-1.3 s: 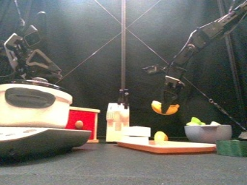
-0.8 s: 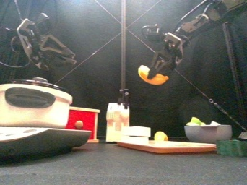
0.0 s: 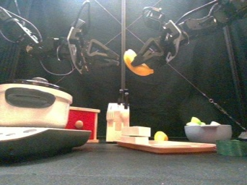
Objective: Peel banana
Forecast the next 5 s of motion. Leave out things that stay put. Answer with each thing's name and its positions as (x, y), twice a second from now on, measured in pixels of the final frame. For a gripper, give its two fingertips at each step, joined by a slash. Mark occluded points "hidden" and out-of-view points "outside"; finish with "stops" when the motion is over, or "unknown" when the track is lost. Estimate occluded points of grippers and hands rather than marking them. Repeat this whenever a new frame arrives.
yellow toy banana: (137, 65) (135, 70) (134, 73) (134, 73) (134, 72) (134, 70) (134, 66) (134, 64) (132, 65) (129, 69) (127, 73)
left gripper: (119, 57)/(119, 64) (124, 61)/(123, 66) (128, 63)/(125, 67) (126, 64)/(125, 66) (124, 67)/(123, 69) (124, 69)/(123, 70) (123, 67)/(123, 69) (124, 65)/(124, 68) (123, 68)/(122, 70) (120, 71)/(120, 73) (118, 73)/(118, 75)
right gripper: (132, 65)/(137, 63) (130, 70)/(134, 67) (128, 72)/(133, 70) (128, 72)/(133, 70) (128, 72)/(133, 70) (128, 70)/(133, 68) (129, 65)/(133, 63) (130, 63)/(135, 61) (130, 63)/(135, 62) (123, 71)/(129, 66) (113, 80)/(121, 71)

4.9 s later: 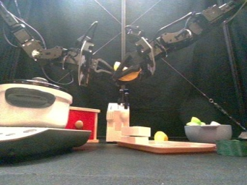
yellow toy banana: (127, 73) (128, 72) (129, 65) (126, 68) (122, 76) (124, 78) (129, 80) (135, 80) (138, 82) (140, 86) (141, 88)
left gripper: (118, 73)/(118, 75) (119, 73)/(119, 75) (121, 68)/(121, 69) (118, 71)/(117, 73) (114, 79)/(114, 81) (116, 81)/(116, 83) (121, 83)/(120, 85) (127, 83)/(126, 85) (126, 85)/(125, 87) (123, 88)/(122, 90) (121, 90)/(120, 92)
right gripper: (113, 80)/(121, 71) (114, 79)/(122, 71) (120, 72)/(127, 64) (131, 76)/(133, 67) (139, 85)/(136, 73) (139, 79)/(135, 64) (132, 70)/(129, 57) (126, 75)/(122, 66) (127, 78)/(124, 71) (130, 81)/(129, 75) (132, 82)/(132, 77)

